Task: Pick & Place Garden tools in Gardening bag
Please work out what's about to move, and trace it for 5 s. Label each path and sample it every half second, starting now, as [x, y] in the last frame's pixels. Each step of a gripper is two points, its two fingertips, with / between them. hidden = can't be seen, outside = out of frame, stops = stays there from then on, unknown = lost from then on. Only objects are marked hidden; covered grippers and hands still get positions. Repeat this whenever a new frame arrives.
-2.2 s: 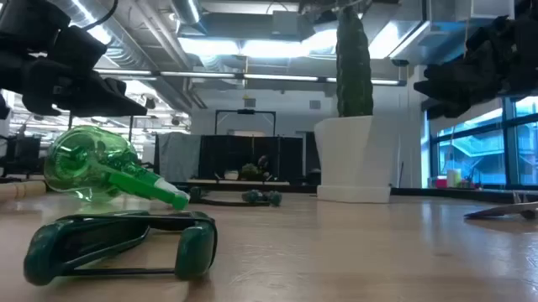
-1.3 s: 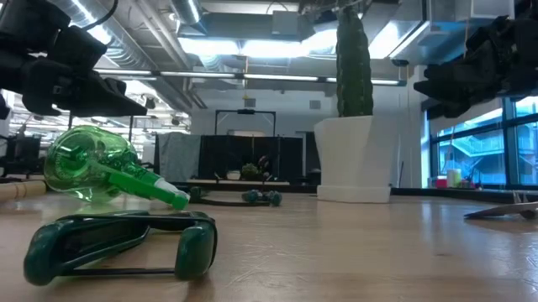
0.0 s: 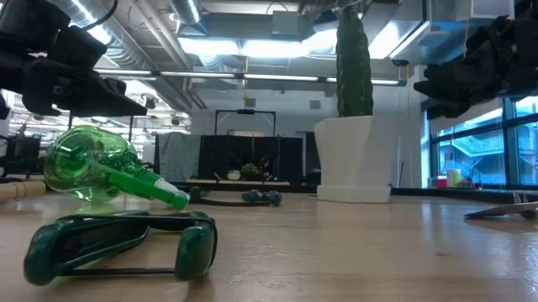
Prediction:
robot's left gripper: [147, 116]/[147, 116] [147, 116]/[147, 116] [147, 116]/[147, 116] [147, 115]/[147, 115] [152, 15]/[152, 15] outside outside outside outside outside outside
robot's right gripper: [424, 71]/[414, 83] [424, 71]/[414, 83] [424, 71]/[414, 83] [424, 71]/[414, 83] [424, 71]/[414, 83] [424, 71]/[414, 83] [424, 71]/[414, 83] [424, 71]/[414, 83] [424, 69]/[414, 82] [428, 32]/[417, 49] [434, 19]/[420, 38]

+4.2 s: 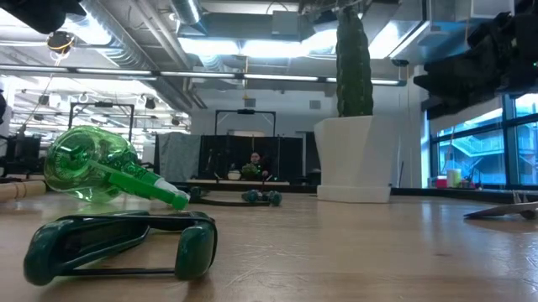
robot's left gripper: outside outside outside outside outside outside [244, 0]/[244, 0] outside outside outside outside
robot's right gripper: [424, 63]/[414, 77] [433, 20]/[420, 39] [430, 29]/[418, 47] [434, 22]/[420, 43] outside/[432, 5] [414, 59]/[421, 68] [422, 100]/[433, 102] [413, 134]/[422, 139] [406, 148]/[421, 156] [382, 161]/[394, 169] [370, 169]/[381, 175]

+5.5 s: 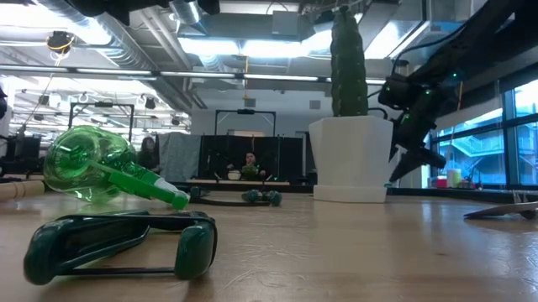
robot's left gripper: outside outside outside outside outside outside [251, 11]/[250, 11] [251, 76]/[251, 76] [257, 95]/[253, 90] [260, 103]/[259, 99] [260, 103]/[260, 99]
robot's right gripper: [376, 173]/[390, 180] [373, 171]/[388, 180] [369, 167]/[382, 176] [386, 168]/[398, 175] [407, 125]/[414, 134] [410, 88]/[410, 99] [402, 97]/[400, 110] [447, 95]/[433, 115] [442, 113]/[428, 126] [401, 113]/[408, 129] [391, 104]/[401, 120]

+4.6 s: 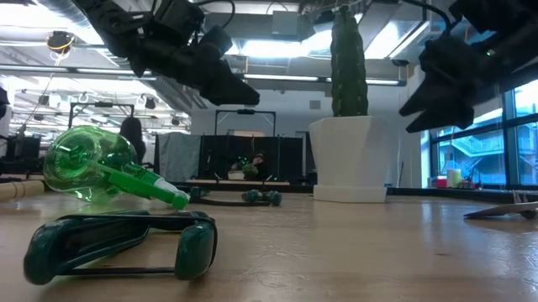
robot's left gripper: [260, 103]/[260, 99] [260, 102]/[260, 97] [264, 120]/[263, 115] [279, 128]/[276, 125] [280, 123]/[275, 118] [281, 129]/[282, 128] [283, 135]/[283, 132] [284, 135]/[279, 132] [283, 139]/[283, 133] stops
robot's right gripper: [400, 112]/[407, 129] [392, 105]/[400, 119] [402, 130]/[407, 135] [399, 119]/[395, 126] [401, 126]/[398, 133] [402, 126]/[399, 133] [403, 135]/[403, 139] [412, 145]/[409, 148] [411, 147]/[410, 148] [413, 151]/[412, 151] [414, 153]/[414, 153]

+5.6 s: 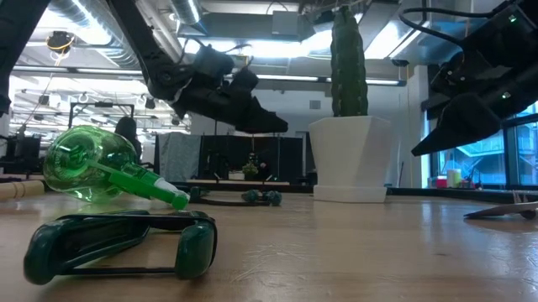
cactus in white pot: [351, 119] [351, 119] [351, 119] [351, 119] [351, 119] [354, 119] [361, 118] [365, 118] [370, 118] [373, 118] [381, 117]
robot's left gripper: [289, 129]/[288, 126] [289, 133]/[289, 127] [288, 136]/[286, 130] [297, 119]/[295, 116] [322, 136]/[316, 127] [326, 139]/[322, 131] [334, 135]/[331, 127] [341, 130]/[338, 122] [344, 133]/[343, 125] [344, 137]/[343, 129] [349, 137]/[348, 129]
robot's right gripper: [412, 151]/[414, 151] [413, 152]/[413, 152] [413, 152]/[413, 152] [402, 133]/[402, 138] [399, 143]/[403, 149] [392, 131]/[398, 137] [393, 131]/[394, 139] [395, 135]/[397, 145] [398, 138]/[402, 147] [402, 129]/[408, 140] [416, 132]/[421, 143]

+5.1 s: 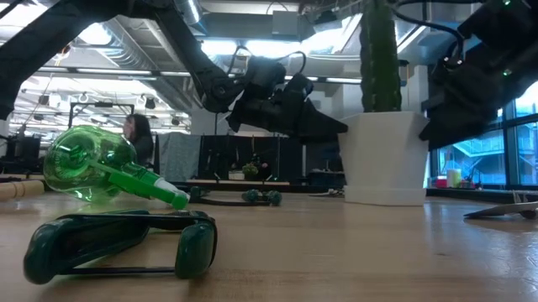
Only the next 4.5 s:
cactus in white pot: [383, 117] [399, 116] [414, 116] [421, 117] stops
robot's left gripper: [350, 137]/[349, 129] [359, 144]/[360, 136] [377, 145]/[382, 138] [382, 136]/[390, 129] [382, 135]/[392, 127] [383, 132]/[392, 124] [379, 146]/[386, 138] [363, 128]/[368, 119] [357, 68]/[322, 33] outside
robot's right gripper: [422, 137]/[427, 148] [440, 133]/[446, 147] [455, 139]/[463, 152] [458, 142]/[472, 154] [458, 140]/[473, 155] [461, 142]/[476, 156] [464, 139]/[478, 155] [479, 111]/[481, 139] outside/[486, 27] outside

